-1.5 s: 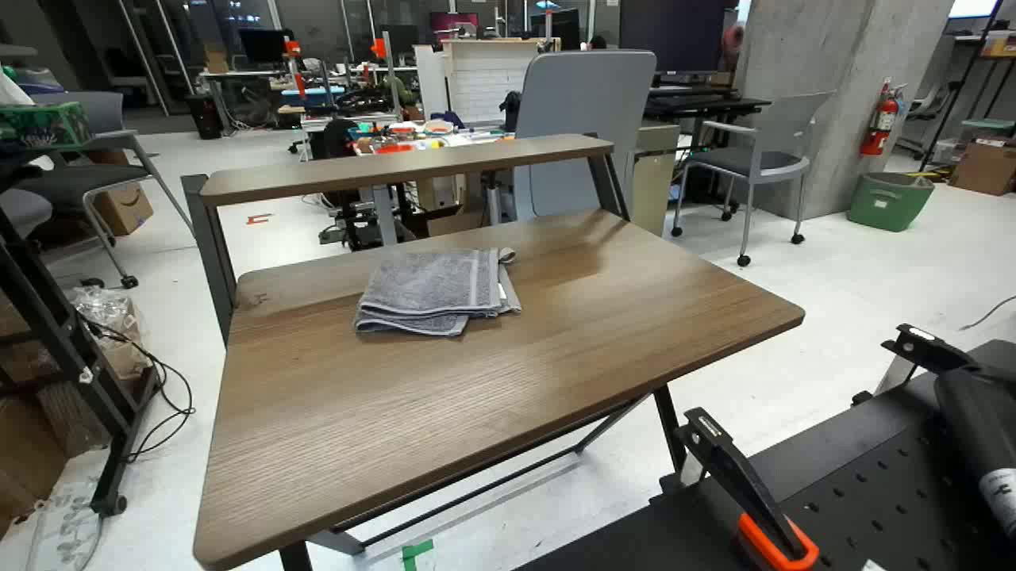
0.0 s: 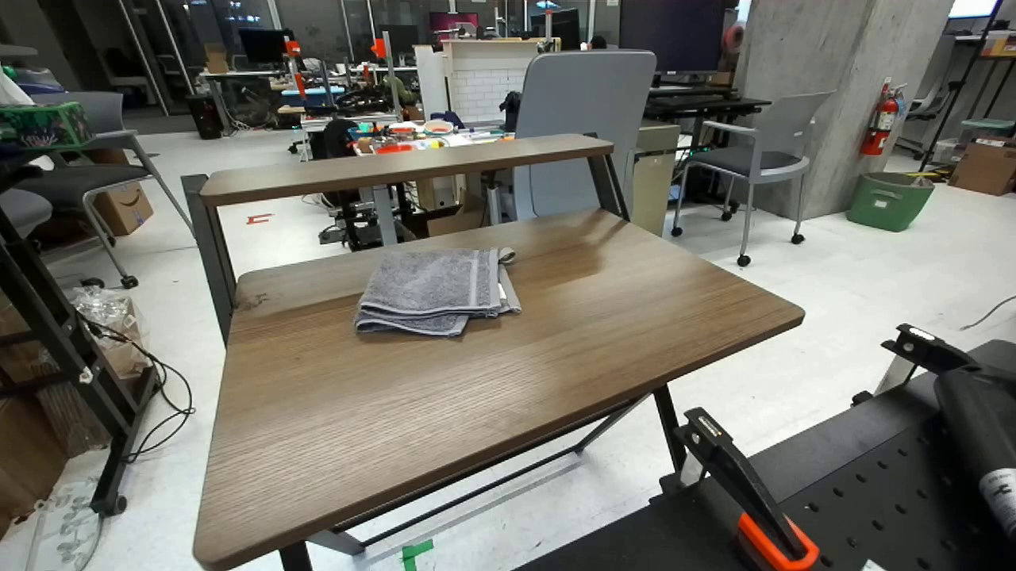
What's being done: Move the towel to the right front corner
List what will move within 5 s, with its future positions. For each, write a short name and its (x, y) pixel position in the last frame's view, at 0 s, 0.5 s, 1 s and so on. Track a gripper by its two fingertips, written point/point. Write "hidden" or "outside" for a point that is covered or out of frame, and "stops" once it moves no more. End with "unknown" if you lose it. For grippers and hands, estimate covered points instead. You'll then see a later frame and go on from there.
folded gray towel: (435, 292) (435, 292) (435, 292) (435, 292) (435, 292) (435, 292) (435, 292) (435, 292) (437, 292) (463, 291) (525, 292)
gripper: outside outside outside outside outside (508, 135)/(407, 130) (445, 209)/(363, 211) (448, 255)/(377, 261) (460, 285)/(392, 294) (483, 295)/(417, 304) (547, 313)/(483, 316)

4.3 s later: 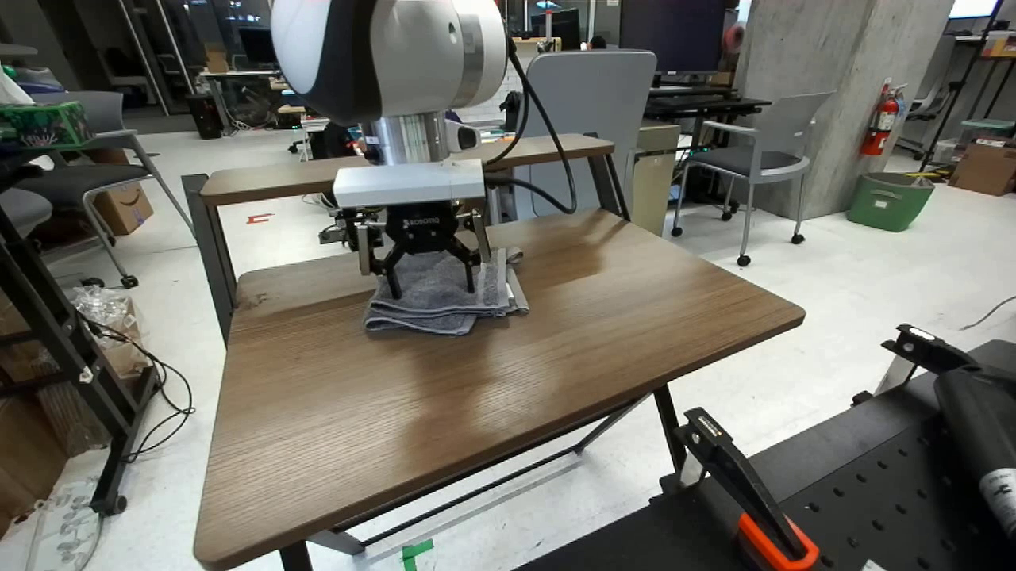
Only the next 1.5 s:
folded gray towel: (444, 292) (500, 290) (579, 295) (661, 310)
gripper: (469, 291)/(402, 300) (526, 311)/(462, 316) (604, 316)/(538, 316) (691, 328)/(619, 327)

